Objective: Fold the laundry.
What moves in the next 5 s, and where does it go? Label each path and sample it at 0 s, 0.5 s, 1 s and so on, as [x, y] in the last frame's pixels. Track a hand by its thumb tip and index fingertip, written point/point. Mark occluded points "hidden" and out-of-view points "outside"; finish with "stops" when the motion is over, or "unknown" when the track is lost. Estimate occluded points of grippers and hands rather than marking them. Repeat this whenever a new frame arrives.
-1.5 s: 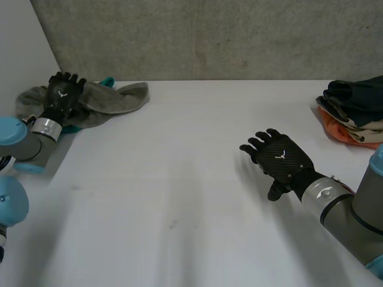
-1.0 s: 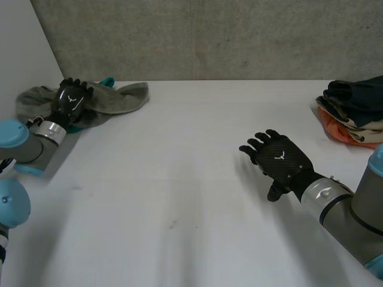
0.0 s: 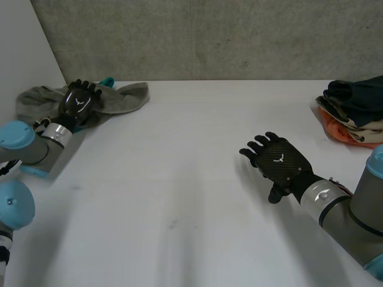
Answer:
grey towel: [83, 104] [83, 104] [83, 104] [83, 104] [83, 104] [82, 108] [80, 114] [80, 119] [120, 126] [167, 152] [183, 182]
green towel: [72, 109] [72, 109] [72, 109] [72, 109] [72, 109] [68, 114] [63, 123] [58, 130] stops
left robot hand: [97, 118]/[100, 91] [96, 117]/[98, 92] [94, 116]/[96, 93] [91, 115]/[90, 96] [90, 114]/[87, 98] [85, 118]/[86, 97] [76, 125]/[84, 96] [72, 128]/[81, 98] [128, 112]/[132, 93] [182, 124]/[192, 88] [169, 172]/[187, 124]
right robot hand: [272, 202]/[240, 151] [272, 202]/[240, 152] [272, 203]/[239, 153] [272, 203]/[239, 153] [272, 204]/[239, 154] [272, 206]/[239, 156] [273, 208]/[239, 157] [274, 209]/[240, 158] [282, 191]/[253, 137] [294, 177]/[270, 121] [294, 202]/[270, 145]
human hand: outside outside outside outside [223, 71]/[215, 62] [253, 62]/[244, 53] [304, 47]/[293, 37] [344, 35]/[332, 25] outside outside outside

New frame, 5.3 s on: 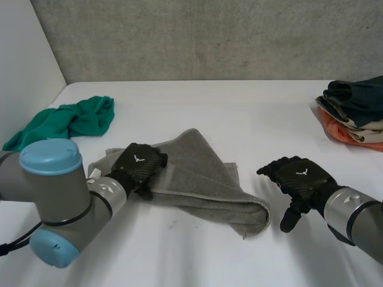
grey towel: [183, 182] [185, 181] [180, 171] [173, 159] [167, 149] [164, 142] [161, 135] [161, 130] [165, 126] [203, 110] [200, 99]
left robot hand: [149, 197]/[165, 164] [154, 185]/[167, 158] [150, 151]/[160, 129] [143, 113]/[151, 95] [129, 83]/[137, 67] [107, 65]/[113, 48] [84, 47]/[90, 30] [71, 45]/[76, 29] [65, 55]/[68, 41] [69, 40]/[73, 29] [82, 80]/[86, 69]
right robot hand: [284, 230]/[257, 172] [283, 232]/[257, 174] [271, 219]/[255, 174] [256, 202]/[252, 174] [251, 190]/[251, 170] [261, 186]/[251, 159] [270, 182]/[251, 148] [292, 156]/[273, 128] [321, 116]/[309, 102] [355, 52]/[347, 38] [326, 97]/[318, 85]

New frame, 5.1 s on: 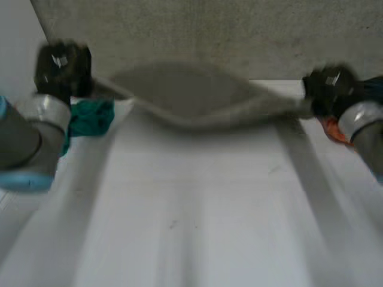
grey towel: [196, 97] [213, 155] [211, 155] [210, 154] [208, 157] [212, 177] [216, 161] [231, 164] [245, 166] [220, 165] [208, 171]
left robot hand: [86, 91]/[89, 80] [102, 144]/[105, 135] [98, 137]/[101, 127] [93, 134]/[96, 123] [80, 142]/[84, 131] [79, 190]/[86, 177] [105, 141]/[113, 125] [115, 147]/[127, 114] [124, 154]/[140, 103] [117, 157]/[133, 99] [117, 157]/[133, 98]
right robot hand: [317, 112]/[309, 100] [302, 174]/[287, 143] [302, 175]/[286, 147] [308, 190]/[294, 168] [332, 174]/[323, 166] [366, 174]/[357, 166] [326, 134]/[320, 123] [352, 147]/[346, 135] [377, 161]/[372, 148] [234, 153]/[219, 138] [241, 188]/[213, 148]

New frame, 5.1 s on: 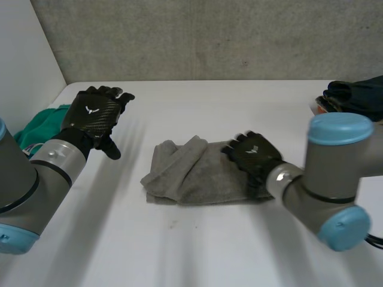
grey towel: [207, 172] [210, 171] [218, 171] [225, 172] [199, 179] [199, 179] [196, 180] [194, 179] [212, 130] [313, 83] [371, 82]
left robot hand: [117, 157]/[134, 97] [167, 164]/[184, 107] [197, 176]/[208, 127] [168, 184]/[176, 131] [130, 165]/[135, 104] [183, 188]/[192, 133] [179, 163]/[194, 106] [199, 159]/[234, 100] [202, 147]/[239, 84] [197, 139]/[233, 74] [198, 141]/[235, 75]
right robot hand: [251, 197]/[222, 151] [245, 181]/[228, 153] [264, 179]/[251, 158] [285, 169]/[272, 149] [172, 178]/[161, 150] [233, 181]/[212, 129] [234, 192]/[208, 142] [213, 202]/[192, 171] [228, 142]/[216, 119] outside outside

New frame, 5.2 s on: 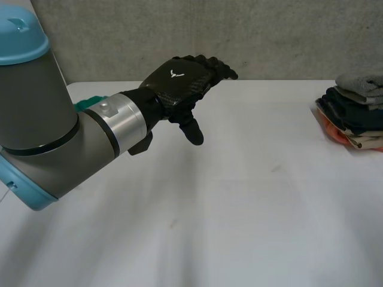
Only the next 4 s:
green towel: [58, 130] [60, 129] [61, 129] [75, 132] [134, 152] [194, 173] [192, 172] [190, 171] [189, 170]
left robot hand: [199, 143]/[237, 77] [149, 136]/[175, 90] [99, 129]/[114, 102] [70, 124]/[77, 109] [125, 125]/[138, 93] [181, 126]/[199, 77] [156, 133]/[172, 93] [132, 139]/[146, 109] [117, 143]/[130, 119]
right robot hand: outside outside outside [276, 190]/[248, 138] [285, 186]/[259, 133] [294, 182]/[271, 127] [278, 186]/[257, 144] [262, 191]/[244, 160] [252, 193]/[236, 170]

